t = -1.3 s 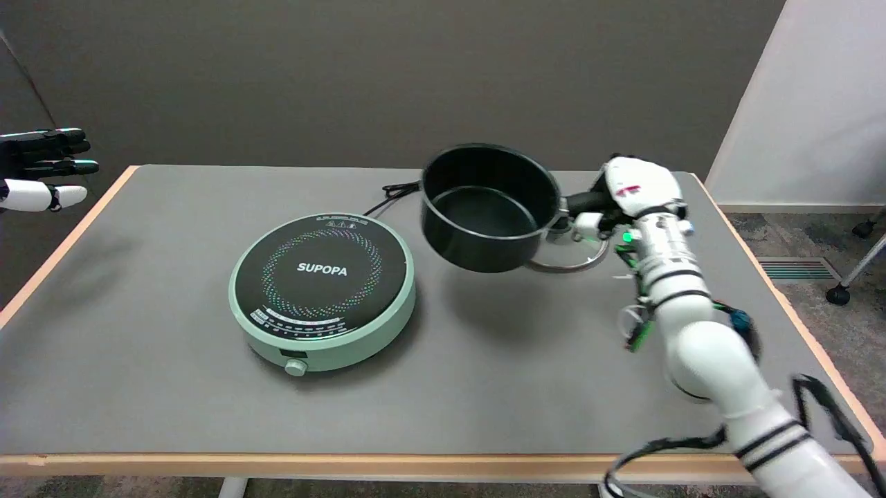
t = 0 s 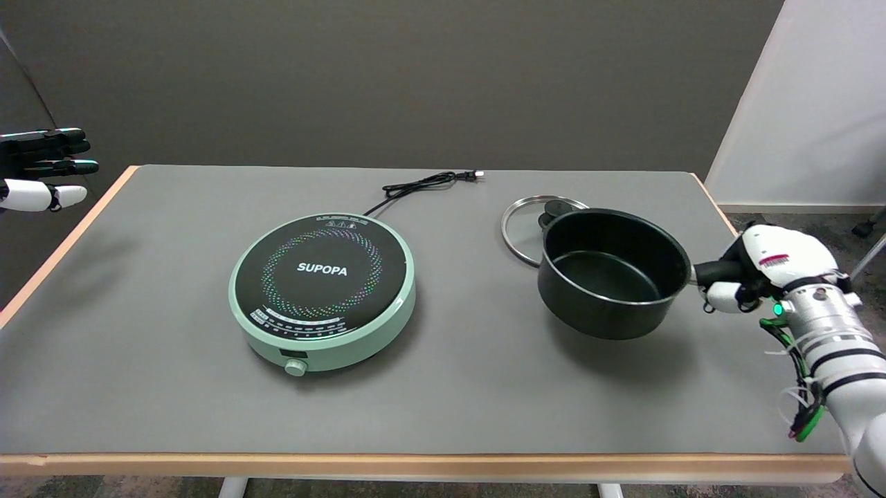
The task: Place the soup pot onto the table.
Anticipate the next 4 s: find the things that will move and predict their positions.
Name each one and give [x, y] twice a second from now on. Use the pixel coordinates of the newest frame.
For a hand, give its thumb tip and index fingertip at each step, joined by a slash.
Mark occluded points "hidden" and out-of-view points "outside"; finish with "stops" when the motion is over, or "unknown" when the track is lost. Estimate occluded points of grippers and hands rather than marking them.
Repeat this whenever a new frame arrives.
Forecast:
black soup pot with handle: [619, 273] [624, 291] [616, 303] [600, 311] [594, 307] stops
right robot hand: [709, 299]/[720, 278] [715, 320]/[726, 298] [706, 334]/[718, 312] [686, 344]/[700, 322] [673, 358]/[689, 300] [673, 375]/[713, 221] [660, 320]/[752, 170] [685, 228]/[791, 124] [710, 137]/[831, 79]

